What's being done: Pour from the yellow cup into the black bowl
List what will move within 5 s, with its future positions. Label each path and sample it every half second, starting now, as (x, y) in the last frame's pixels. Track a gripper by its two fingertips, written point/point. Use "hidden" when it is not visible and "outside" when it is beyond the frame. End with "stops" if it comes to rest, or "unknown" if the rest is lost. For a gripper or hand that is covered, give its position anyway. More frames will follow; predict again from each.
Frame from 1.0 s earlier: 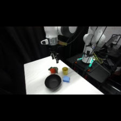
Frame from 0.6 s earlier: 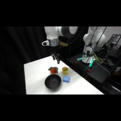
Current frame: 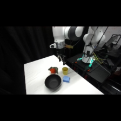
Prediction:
yellow cup: (65, 71) (65, 71) (65, 71) (65, 71) (66, 71) (65, 70) (63, 65) (62, 66) (60, 72) (60, 72) (62, 69)
gripper: (60, 61)/(64, 65) (64, 66)/(68, 69) (65, 68)/(70, 72) (67, 71)/(70, 75) (68, 74)/(68, 74) (66, 72)/(67, 73) (63, 67)/(63, 67) (64, 69)/(64, 69) (64, 74)/(64, 74) (63, 72)/(64, 72) (66, 67)/(66, 67)

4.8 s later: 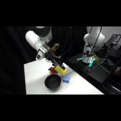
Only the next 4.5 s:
yellow cup: (61, 69) (63, 68) (61, 69) (60, 70) (58, 67) (59, 67) (61, 68) (62, 68) stops
gripper: (64, 69)/(65, 69) (67, 66)/(67, 66) (65, 68)/(65, 68) (63, 70)/(64, 70) (60, 69)/(60, 69) (63, 68)/(63, 68) (64, 69)/(64, 69) (63, 70)/(64, 70) (62, 68)/(64, 71) (60, 63)/(63, 66)

